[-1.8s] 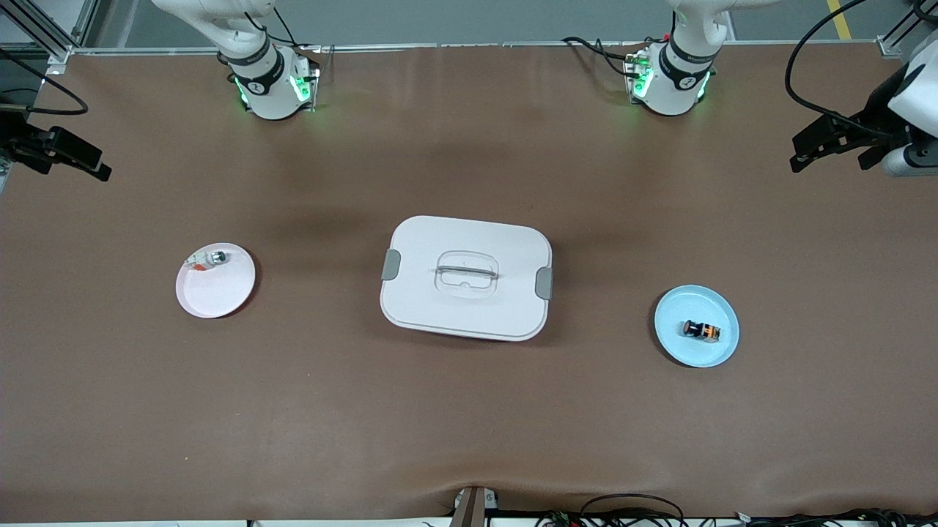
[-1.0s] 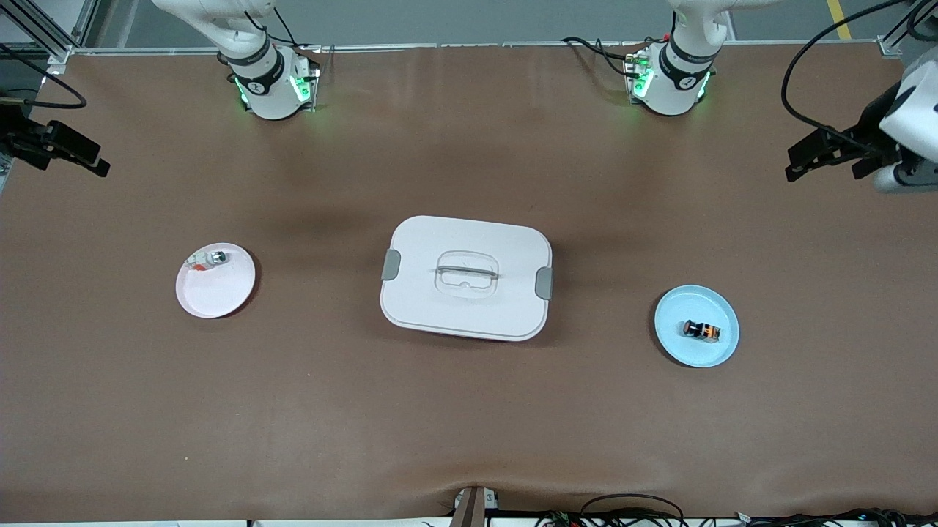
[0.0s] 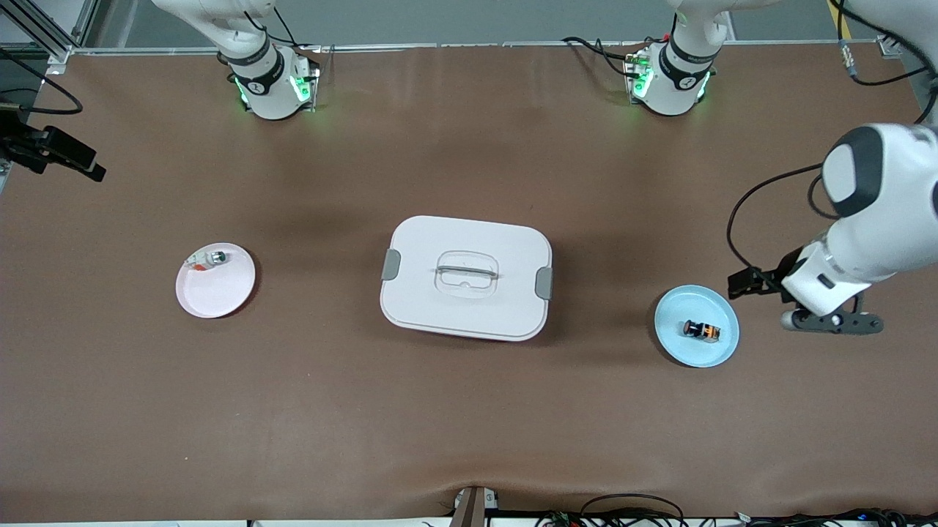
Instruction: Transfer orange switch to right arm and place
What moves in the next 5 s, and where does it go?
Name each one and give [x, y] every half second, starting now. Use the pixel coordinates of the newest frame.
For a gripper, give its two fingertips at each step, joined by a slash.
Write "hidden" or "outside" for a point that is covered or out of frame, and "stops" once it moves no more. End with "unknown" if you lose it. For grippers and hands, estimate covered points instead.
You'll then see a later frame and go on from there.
orange and black switch: [702, 331] [702, 331] [702, 331] [702, 331] [702, 331] [702, 331] [702, 331] [697, 326] [693, 321] [648, 315] [579, 297]
robot's left gripper: [732, 296]/[781, 299] [707, 316]/[751, 323] [690, 327]/[731, 335] [685, 325]/[724, 334] [684, 326]/[723, 338] [681, 326]/[719, 338] [684, 330]/[712, 341] [705, 328]/[736, 340] [684, 325]/[717, 332] [640, 324]/[672, 321] [574, 309]/[600, 290]

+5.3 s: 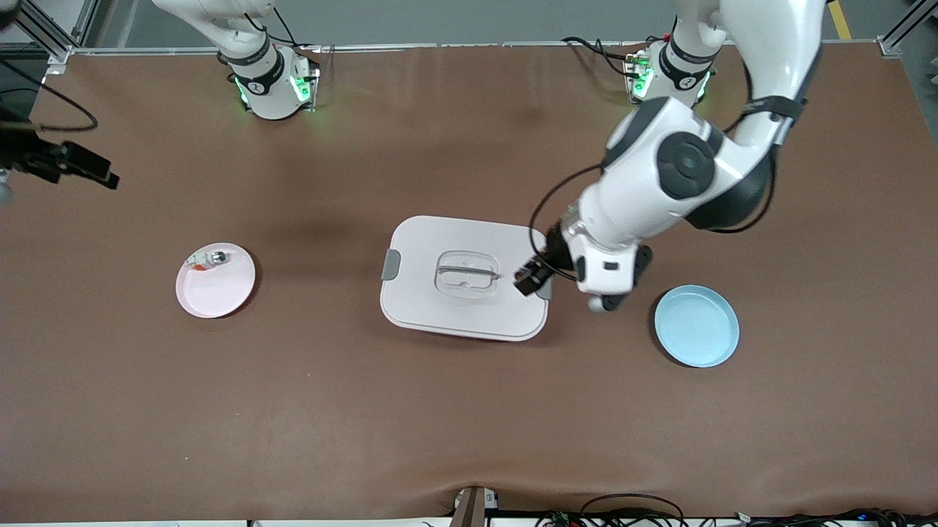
orange and black switch: [526, 275] [464, 246] [419, 226] [406, 220] stops
robot's left gripper: [518, 285]/[541, 259] [443, 258]/[458, 227] [412, 255]/[420, 222] [399, 245]/[405, 211] stops
robot's right gripper: [61, 179]/[114, 184] [82, 208]/[128, 215] [137, 216]/[171, 218] [223, 230]/[248, 220] [265, 228]/[282, 211] [320, 225]/[340, 204] [345, 226]/[366, 205] [375, 227]/[396, 208] [393, 228]/[414, 211] [398, 226]/[419, 211] [416, 223]/[425, 215]

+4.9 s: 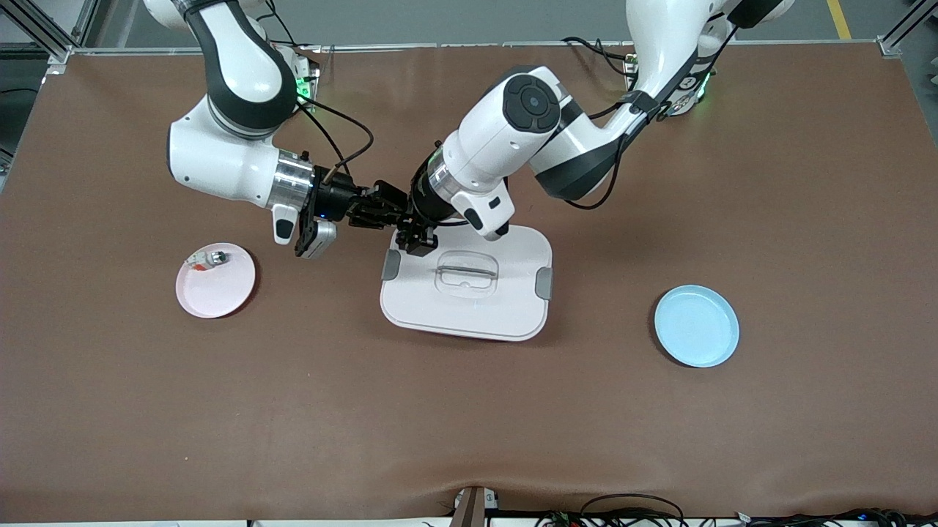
orange and black switch: [406, 222] [405, 225] [392, 241] [336, 258] [285, 269] [250, 266] [230, 271] [214, 275] [219, 282] [220, 285] [217, 290]
robot's left gripper: [403, 246]/[405, 211] [403, 249]/[406, 209] [424, 270]/[425, 221] [481, 290]/[495, 246] [595, 316]/[621, 276] [714, 294]/[751, 258] [778, 247]/[836, 232] [808, 201]/[875, 194] stops
robot's right gripper: [415, 223]/[425, 215] [416, 222]/[426, 215] [402, 238]/[414, 228] [351, 258]/[364, 245] [276, 273]/[287, 257] [235, 274]/[243, 257] [219, 281]/[225, 264] [204, 288]/[209, 272] [211, 294]/[215, 279] [212, 293]/[216, 278] [199, 302]/[206, 273]

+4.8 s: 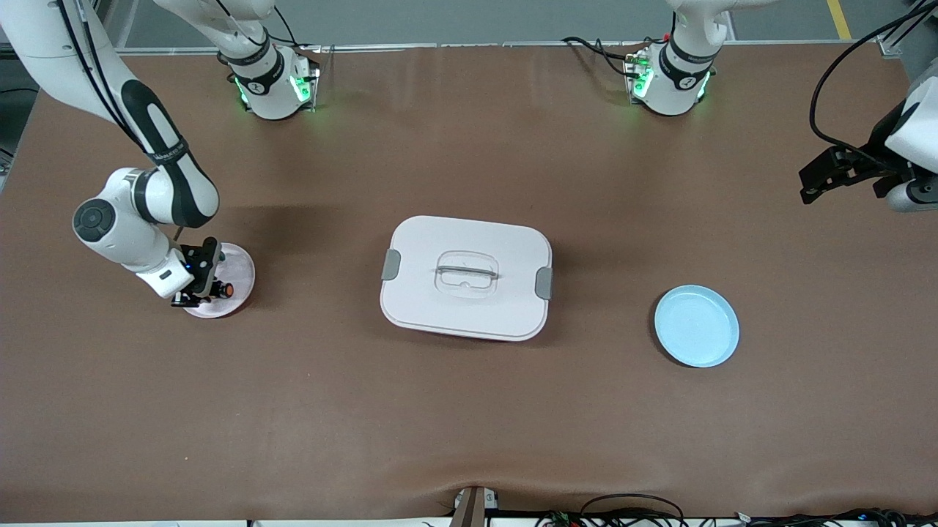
robot's left gripper: [806, 199]/[873, 193] [809, 200]/[875, 193] [808, 199]/[874, 194] [803, 195]/[870, 193] [794, 177]/[859, 177] [793, 170]/[859, 171] [795, 176]/[863, 179] stops
robot's right gripper: [204, 299]/[209, 280] [195, 302]/[203, 265] [168, 290]/[185, 252] [132, 265]/[165, 232] [129, 233]/[171, 208] [128, 210]/[175, 198] [135, 208]/[188, 200] [102, 212]/[159, 206] [72, 213]/[129, 209] [40, 200]/[101, 198] [53, 198]/[113, 195]

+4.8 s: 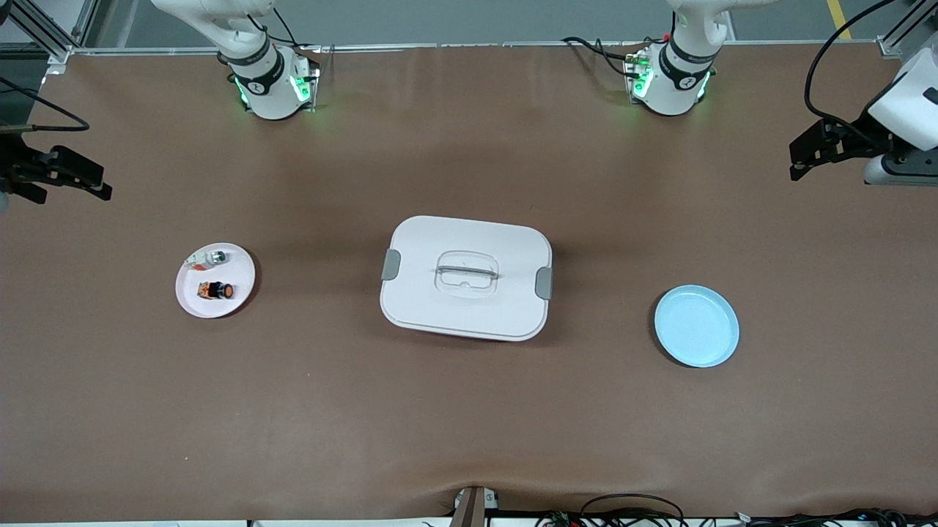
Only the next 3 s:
robot's right gripper: [48, 198]/[107, 195] [61, 199]/[120, 195] [59, 194]/[117, 191] [48, 186]/[106, 185] [55, 178]/[112, 176] [70, 178]/[127, 174] [65, 171]/[122, 168]

